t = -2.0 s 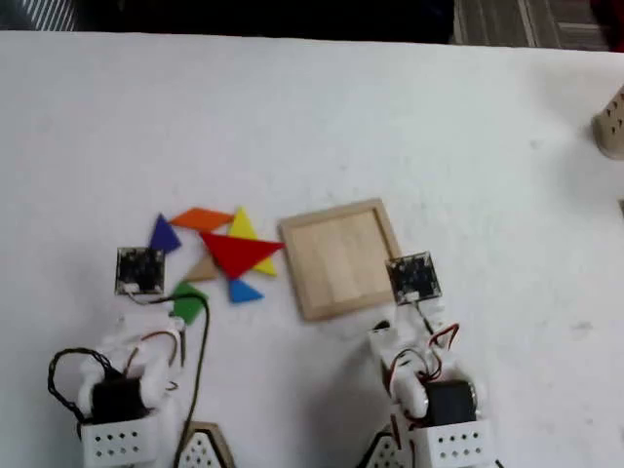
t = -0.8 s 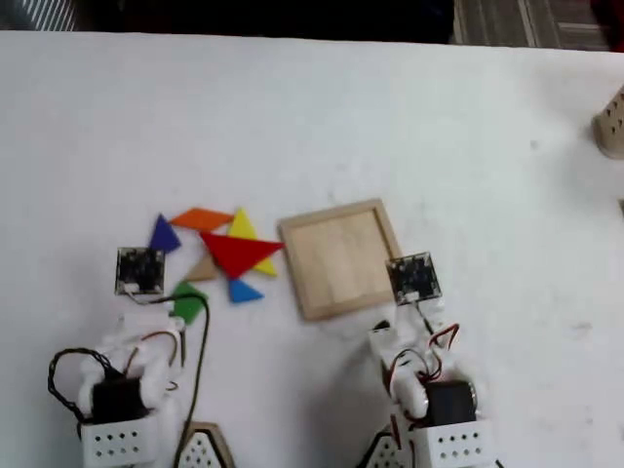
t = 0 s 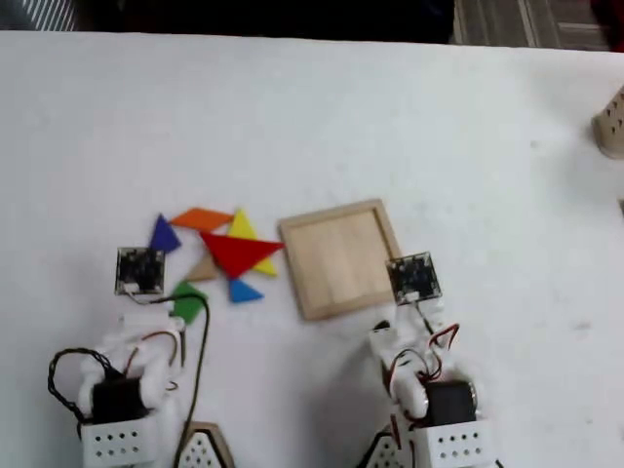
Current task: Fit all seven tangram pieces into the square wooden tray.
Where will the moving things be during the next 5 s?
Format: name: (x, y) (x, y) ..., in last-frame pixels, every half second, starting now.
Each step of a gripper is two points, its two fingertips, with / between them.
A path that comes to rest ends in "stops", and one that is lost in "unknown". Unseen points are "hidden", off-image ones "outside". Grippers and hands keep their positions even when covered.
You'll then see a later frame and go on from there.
left gripper: (168, 318)/(156, 318) (168, 318)/(156, 318) (168, 318)/(156, 318) (168, 318)/(156, 318) (168, 318)/(156, 318) (168, 318)/(156, 318) (161, 295)/(150, 298) (154, 272)/(144, 279) (147, 250)/(137, 259) (157, 254)/(147, 257) (166, 259)/(157, 254)
right gripper: (384, 322)/(396, 320) (384, 322)/(396, 320) (384, 322)/(396, 320) (392, 319)/(404, 317) (406, 277)/(423, 276) (347, 268)/(364, 257) (305, 269)/(324, 252) (263, 270)/(285, 246) (220, 271)/(246, 240) (219, 274)/(243, 244) (217, 276)/(241, 248)

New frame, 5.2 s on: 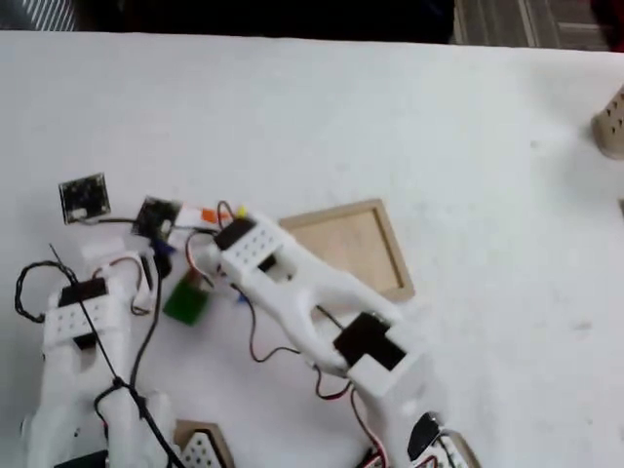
small tan triangle: (198, 275) (190, 274) (182, 274) (175, 273) hidden hidden hidden (175, 273) stops
green square: (185, 302) (183, 305) (180, 309) (177, 312) hidden hidden hidden hidden (177, 312) stops
small blue triangle: (249, 292) (254, 293) (260, 295) (266, 296) (266, 296) (266, 296) (266, 296) hidden (266, 296) stops
left gripper: (170, 261)/(161, 254) (170, 261)/(161, 254) (170, 261)/(161, 254) (170, 261)/(161, 254) (223, 252)/(214, 245) (276, 242)/(267, 236) (327, 239)/(317, 232) (365, 246)/(355, 238) (366, 254)/(357, 246) (365, 259)/(356, 250) (360, 257)/(351, 248)
right gripper: (216, 277)/(240, 250) (254, 272)/(279, 246) (291, 266)/(318, 243) (329, 261)/(357, 240) (357, 261)/(385, 244) (385, 260)/(414, 249) (411, 255)/(440, 251) (432, 248)/(459, 250) stops

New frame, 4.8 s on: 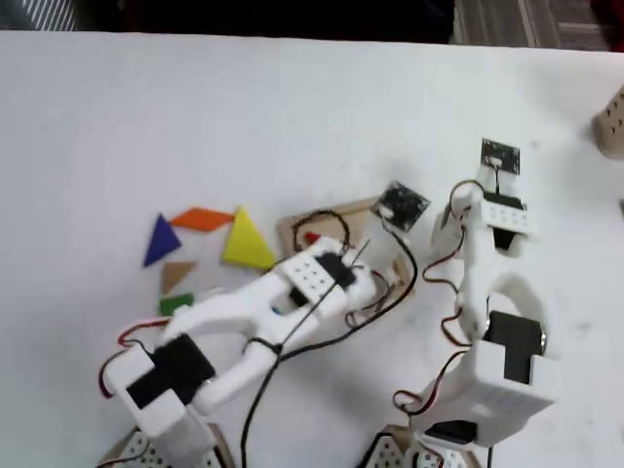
large red triangle: (345, 248) hidden hidden (331, 227) stops
large yellow triangle: (248, 245) (248, 245) (248, 245) (248, 245) (248, 245) (248, 245) (247, 245) (246, 245) (246, 246) (243, 251) (238, 257)
left gripper: (365, 261)/(356, 253) (353, 250)/(344, 242) (331, 235)/(323, 227) (257, 212)/(247, 205) (143, 231)/(133, 225) (128, 226)/(120, 216) (132, 226)/(123, 216) (135, 226)/(126, 216) stops
right gripper: (435, 248)/(462, 250) (435, 248)/(462, 250) (435, 248)/(462, 250) (430, 248)/(457, 249) (393, 247)/(421, 242) (311, 246)/(344, 228) (276, 248)/(311, 227) (241, 250)/(277, 227) (220, 252)/(257, 226) (217, 269)/(261, 240) (217, 274)/(261, 241)

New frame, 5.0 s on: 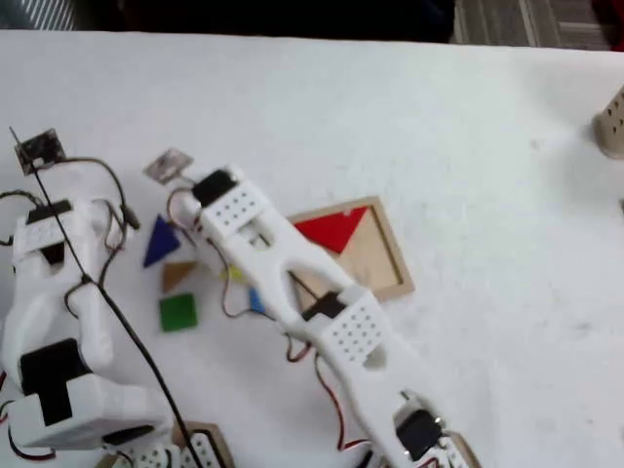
large yellow triangle: (238, 257) (224, 266) (211, 275) (207, 273) (211, 272) hidden hidden (200, 246) (207, 246) (218, 244) (226, 243)
orange parallelogram: hidden hidden hidden (203, 214) (203, 214) (203, 214) hidden hidden hidden hidden (222, 194)
small tan triangle: (175, 273) (171, 275) (168, 278) (168, 280) (166, 278) (163, 274) (161, 272) stops
left gripper: (138, 228)/(130, 218) (138, 228)/(130, 218) (138, 228)/(130, 218) (137, 228)/(128, 218) (137, 228)/(128, 218) (138, 228)/(129, 218) (137, 228)/(128, 218) (136, 228)/(127, 218) (109, 220)/(100, 213) (98, 219)/(89, 212) (97, 219)/(89, 213)
right gripper: (217, 274)/(261, 241) (205, 283)/(249, 250) (192, 292)/(237, 259) (189, 303)/(230, 269) (194, 299)/(233, 265) (197, 289)/(238, 257) (207, 277)/(247, 248) (217, 266)/(256, 238) (192, 259)/(237, 241) (190, 256)/(237, 237) (212, 253)/(256, 229)

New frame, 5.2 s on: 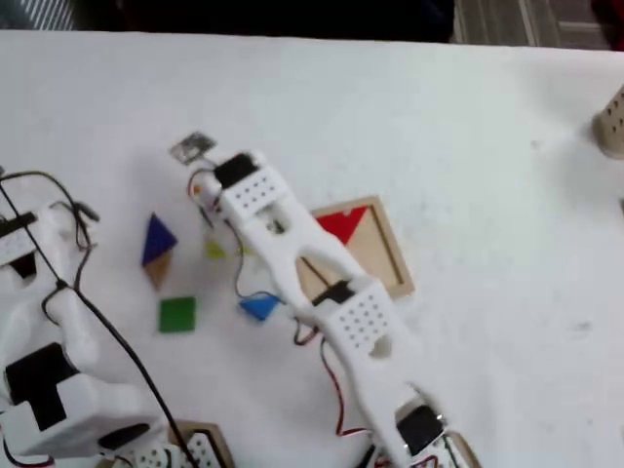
large yellow triangle: (228, 242) (235, 239) (238, 238) (246, 235) (259, 231) (300, 230) (347, 237) (372, 252) stops
left gripper: (98, 219)/(90, 213) (100, 219)/(91, 212) (103, 219)/(94, 212) (105, 218)/(97, 212) (108, 218)/(99, 212) (112, 218)/(103, 212) (125, 221)/(116, 213) (149, 227)/(140, 219) (210, 238)/(201, 229) (331, 252)/(322, 243) (353, 259)/(344, 251)
right gripper: (224, 252)/(267, 225) (213, 258)/(256, 231) (213, 261)/(252, 231) (219, 258)/(254, 228) (233, 249)/(268, 222) (274, 243)/(310, 218) (319, 247)/(355, 225) (341, 258)/(381, 237) (369, 261)/(411, 246) (447, 269)/(482, 269) (449, 267)/(484, 268)

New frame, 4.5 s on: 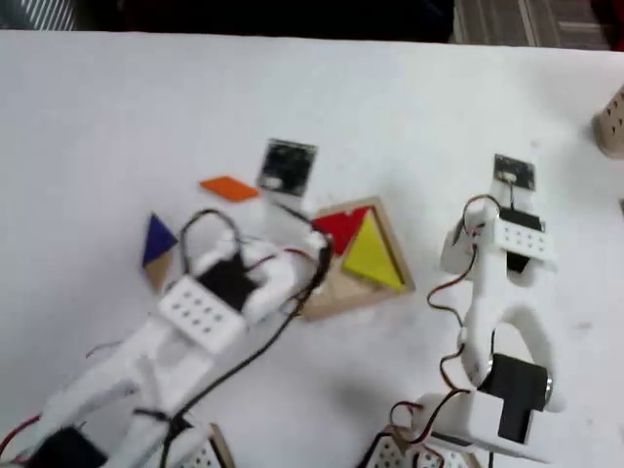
left gripper: (331, 252)/(322, 243) (353, 259)/(344, 251) (366, 263)/(357, 255) (367, 261)/(359, 253) (321, 252)/(312, 243) (241, 239)/(232, 229) (162, 226)/(152, 215) (111, 218)/(102, 210) (92, 214)/(83, 208) (95, 209)/(86, 202) (96, 209)/(87, 202)
right gripper: (447, 269)/(482, 269) (449, 267)/(484, 268) (450, 266)/(486, 268) (450, 266)/(486, 268) (445, 265)/(480, 266) (436, 263)/(471, 262) (427, 260)/(462, 259) (363, 243)/(395, 232) (279, 219)/(306, 197) (226, 205)/(248, 180) (230, 209)/(245, 189)

